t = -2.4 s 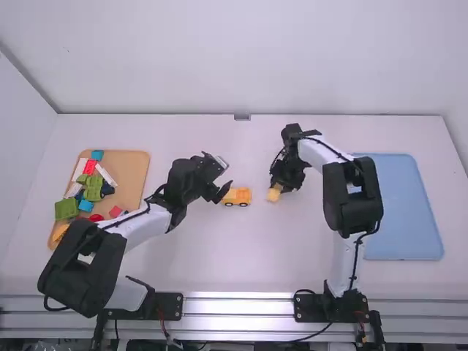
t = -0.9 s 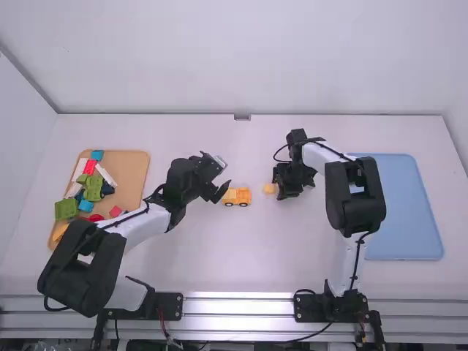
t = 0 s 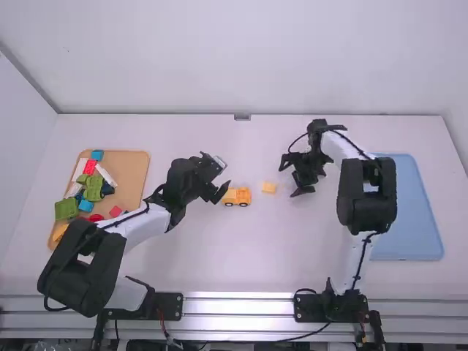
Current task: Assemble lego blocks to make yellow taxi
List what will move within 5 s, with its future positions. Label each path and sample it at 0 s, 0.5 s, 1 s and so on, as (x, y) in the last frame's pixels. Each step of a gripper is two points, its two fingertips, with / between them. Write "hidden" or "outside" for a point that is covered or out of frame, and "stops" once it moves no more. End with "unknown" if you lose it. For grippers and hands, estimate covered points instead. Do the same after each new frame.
small yellow brick: (269, 188) (269, 188) (269, 188) (269, 188) (270, 187) (269, 187) (266, 188) (259, 189) (250, 193) (244, 194) (244, 196)
robot's left gripper: (207, 161)/(229, 181) (216, 175)/(233, 198) (214, 176)/(231, 198) (218, 176)/(224, 205) (231, 179)/(232, 206) (232, 179)/(233, 206) (232, 180)/(233, 207) (239, 186)/(240, 213) (240, 191)/(241, 204) (240, 192)/(241, 207) (241, 193)/(241, 208)
robot's right gripper: (280, 170)/(291, 195) (273, 143)/(299, 141) (267, 157)/(280, 137) (274, 177)/(278, 154) (264, 194)/(267, 169) (267, 192)/(270, 182) (265, 192)/(267, 185) (261, 193)/(262, 186) (249, 198)/(248, 190) (243, 197)/(243, 190) (247, 198)/(247, 190)

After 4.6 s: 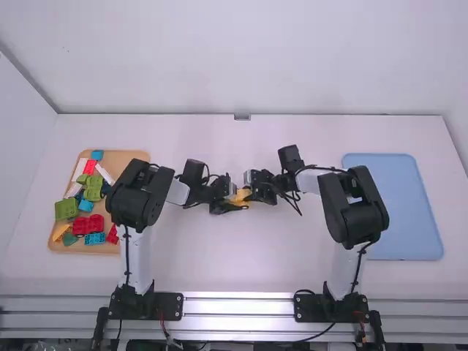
robot's left gripper: (241, 193)/(241, 208) (241, 193)/(241, 208) (241, 194)/(241, 208) (241, 194)/(241, 208) (239, 193)/(240, 208) (239, 193)/(240, 208) (239, 193)/(240, 208) (239, 188)/(240, 213) (213, 177)/(220, 201) (147, 156)/(176, 165) (110, 184)/(140, 170)
robot's right gripper: (244, 197)/(244, 190) (245, 199)/(245, 192) (244, 204)/(243, 190) (250, 192)/(250, 192) (246, 191)/(246, 191) (239, 194)/(239, 194) (252, 181)/(252, 167) (246, 175)/(255, 149) (245, 174)/(256, 149) (222, 167)/(228, 139) (202, 161)/(205, 129)

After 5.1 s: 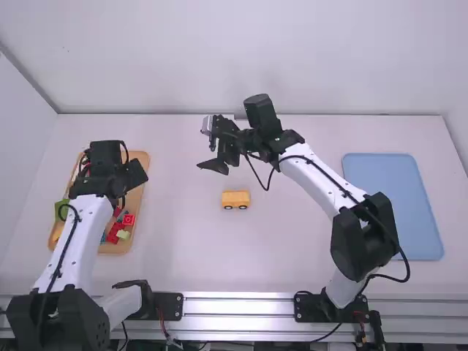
robot's left gripper: (106, 187)/(136, 172) (66, 186)/(93, 160) (60, 188)/(84, 164) (37, 240)/(39, 211) (60, 247)/(49, 223) (66, 241)/(53, 219) (72, 232)/(55, 217) (67, 240)/(49, 225) (62, 241)/(45, 223) (63, 240)/(48, 223) (65, 237)/(54, 221)
robot's right gripper: (199, 164)/(202, 132) (203, 164)/(207, 133) (204, 166)/(208, 135) (205, 164)/(210, 133) (205, 163)/(210, 132) (207, 162)/(212, 131) (207, 161)/(213, 130) (206, 162)/(212, 133) (213, 173)/(214, 143) stops

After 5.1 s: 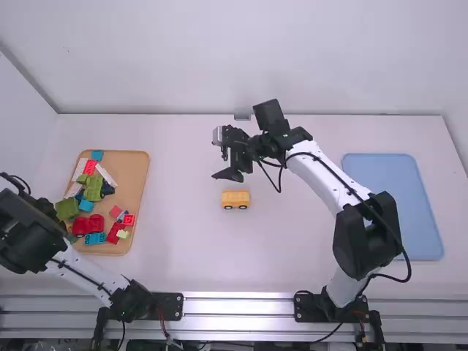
olive green square block: (67, 208) (70, 209) (71, 208) (72, 207) (72, 207) (75, 205) stops
small blue brick: (86, 205) (90, 205) (91, 205) (91, 205) (92, 205) stops
robot's left gripper: (65, 237)/(55, 221) (70, 237)/(60, 224) (68, 233)/(59, 221) (67, 231)/(59, 218) (67, 230)/(59, 218) (73, 234)/(67, 225) (76, 238)/(68, 229) (72, 236)/(68, 229) (74, 237)/(71, 233) (72, 229)/(70, 225) (58, 211)/(58, 206)

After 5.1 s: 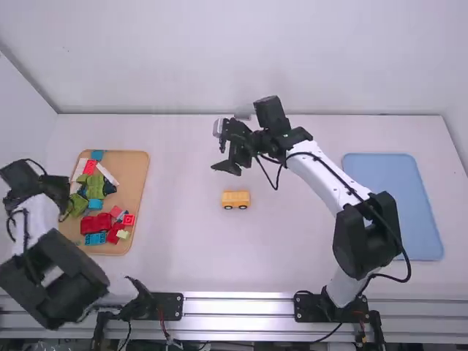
orange-yellow sloped brick: hidden hidden hidden (227, 151) (229, 152) (235, 152) (258, 153) (252, 161) (229, 176) (207, 191) (209, 199)
robot's left gripper: (62, 196)/(62, 190) (166, 155)/(171, 155) (211, 155)/(216, 158) (225, 156)/(230, 159) (228, 157)/(233, 160) (225, 155)/(237, 163) (206, 159)/(233, 170) (180, 150)/(208, 160) (134, 166)/(166, 173) (120, 169)/(151, 173) (126, 169)/(154, 173)
robot's right gripper: (212, 166)/(216, 135) (219, 162)/(227, 135) (233, 159)/(242, 142) (228, 159)/(239, 147) (224, 157)/(231, 148) (226, 153)/(230, 149) (260, 154)/(265, 152) (247, 162)/(252, 157) (228, 176)/(230, 169) (203, 196)/(202, 189) (203, 200)/(203, 193)

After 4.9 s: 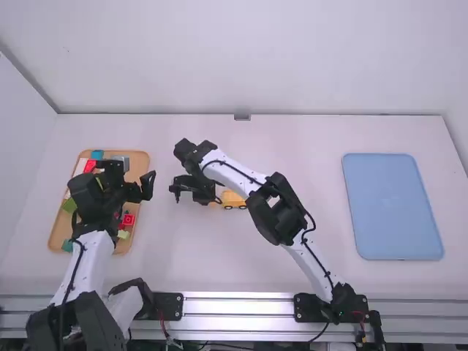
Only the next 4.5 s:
robot's left gripper: (126, 169)/(154, 172) (126, 169)/(155, 173) (126, 169)/(155, 173) (125, 170)/(154, 173) (137, 175)/(163, 181) (153, 178)/(173, 188) (176, 169)/(188, 188) (209, 182)/(208, 207) (208, 190)/(208, 208) (209, 195)/(208, 206)
robot's right gripper: (204, 201)/(204, 195) (201, 199)/(202, 191) (201, 204)/(202, 190) (200, 205)/(201, 180) (215, 178)/(223, 157) (217, 183)/(228, 162) (238, 178)/(251, 152) (246, 182)/(257, 156) stops

